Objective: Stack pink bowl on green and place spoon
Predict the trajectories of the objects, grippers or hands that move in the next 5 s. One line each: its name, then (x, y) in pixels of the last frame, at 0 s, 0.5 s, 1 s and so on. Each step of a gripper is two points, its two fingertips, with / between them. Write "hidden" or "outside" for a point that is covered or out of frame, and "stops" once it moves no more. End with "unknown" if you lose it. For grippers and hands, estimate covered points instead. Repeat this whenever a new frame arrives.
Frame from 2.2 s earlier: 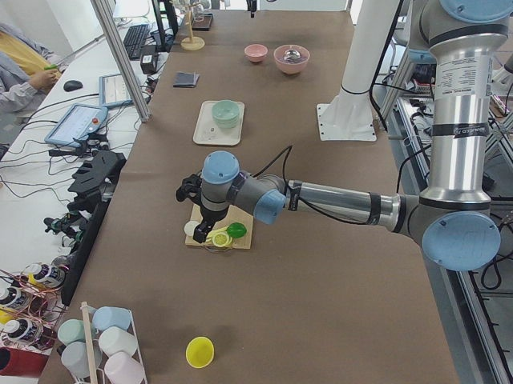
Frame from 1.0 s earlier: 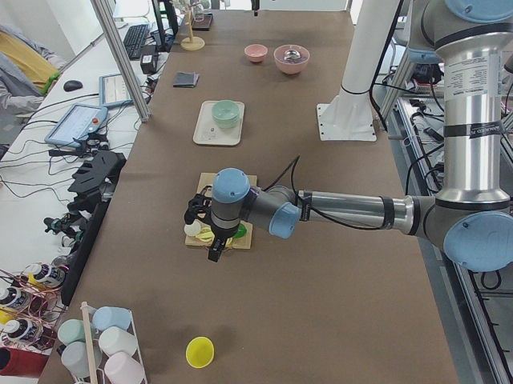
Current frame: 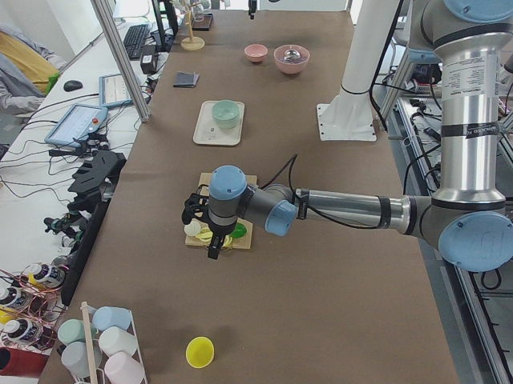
small pink bowl: (256, 53) (256, 53) (256, 53) (255, 53) (255, 54) (245, 56) (231, 71) (224, 90) (222, 98) (223, 102) (224, 105)
left gripper: (210, 258)/(216, 259) (209, 256)/(215, 258) (208, 255)/(214, 256) (207, 251)/(213, 252) (207, 239)/(212, 240) (207, 222)/(212, 223) (209, 208)/(213, 210) (210, 199)/(213, 202) (215, 195)/(217, 198) (219, 191)/(220, 194) (218, 187)/(220, 190)
right gripper: (251, 19)/(252, 19) (253, 30)/(254, 31) (254, 41)/(255, 42) (255, 50)/(255, 51) (253, 51)/(254, 52) (243, 52)/(244, 54) (232, 67)/(232, 69) (225, 85)/(225, 87) (224, 93)/(224, 95) (223, 91)/(222, 93) (221, 80)/(220, 83)

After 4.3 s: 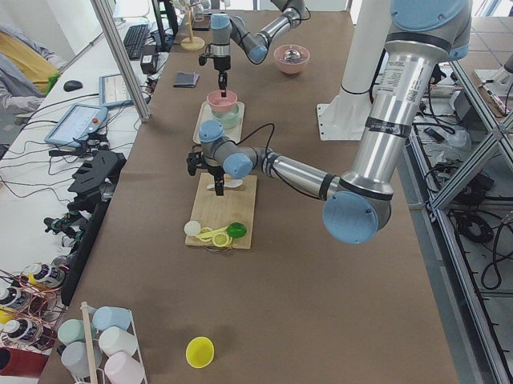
white spoon: (227, 184) (227, 182) (226, 181) (224, 163) (221, 130) (219, 107) hidden hidden (218, 110) stops
left gripper: (219, 193)/(220, 196) (219, 189)/(220, 192) (218, 184)/(219, 187) (219, 165)/(220, 167) (220, 131)/(221, 133) (220, 113)/(221, 115) (216, 134)/(218, 136) (212, 156)/(215, 158) (206, 204)/(211, 207) (202, 233)/(208, 235) (199, 250)/(206, 251)
right gripper: (224, 96)/(224, 98) (222, 85)/(221, 87) (220, 74)/(218, 77) (219, 61)/(217, 64) (219, 46)/(218, 49) (220, 35)/(220, 37) (223, 31)/(223, 33) (226, 27)/(225, 29) (230, 19)/(231, 20) (231, 16)/(232, 16) (231, 15)/(232, 15)

